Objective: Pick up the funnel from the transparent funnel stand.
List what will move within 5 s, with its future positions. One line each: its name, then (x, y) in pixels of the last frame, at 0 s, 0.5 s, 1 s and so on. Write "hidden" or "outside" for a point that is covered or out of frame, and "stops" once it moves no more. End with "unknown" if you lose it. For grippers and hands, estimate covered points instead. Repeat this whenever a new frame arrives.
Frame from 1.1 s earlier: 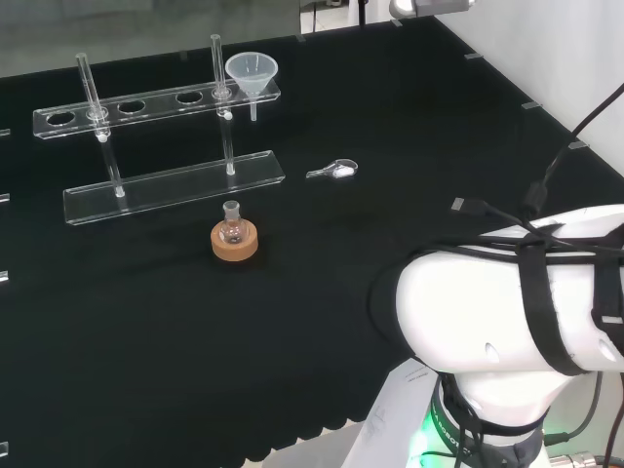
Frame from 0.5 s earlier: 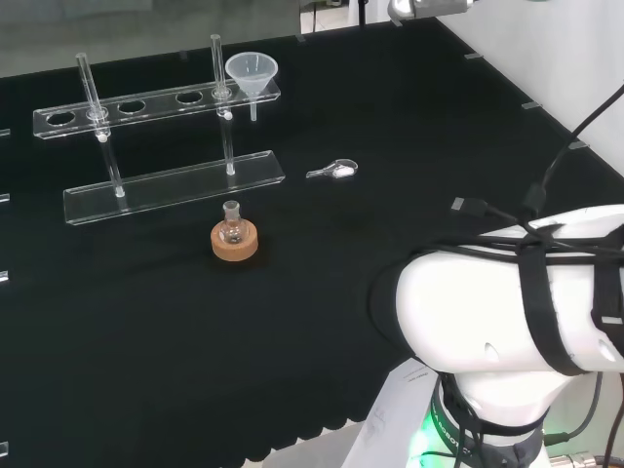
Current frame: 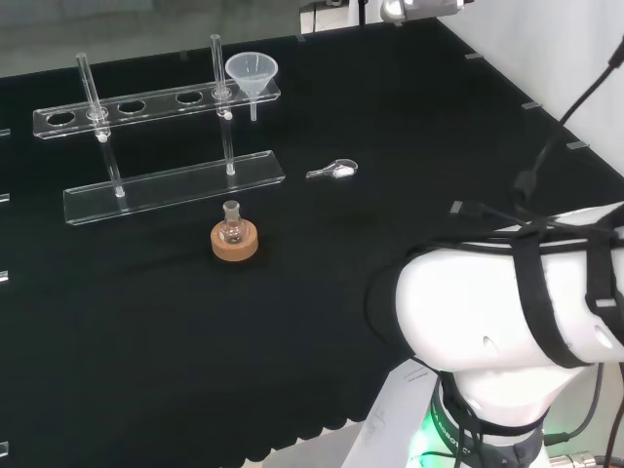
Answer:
robot's hand: outside outside outside (264, 6) (254, 32) (248, 48) (242, 59) (238, 66) (238, 67) (240, 71) (242, 73)

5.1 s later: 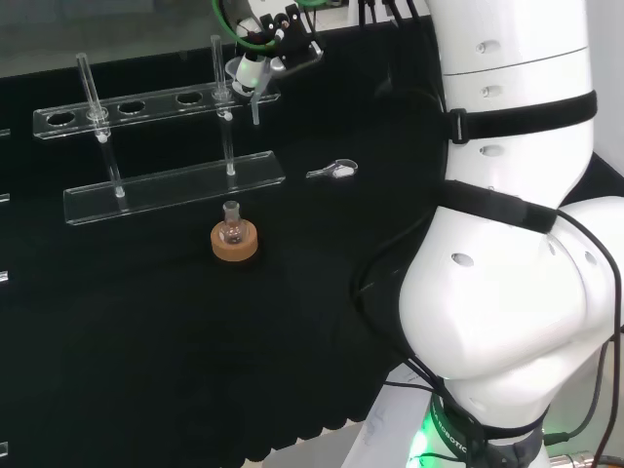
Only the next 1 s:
translucent plastic funnel: (251, 77) (250, 59) (249, 34)
robot's hand: (243, 74) (250, 68) (247, 38)

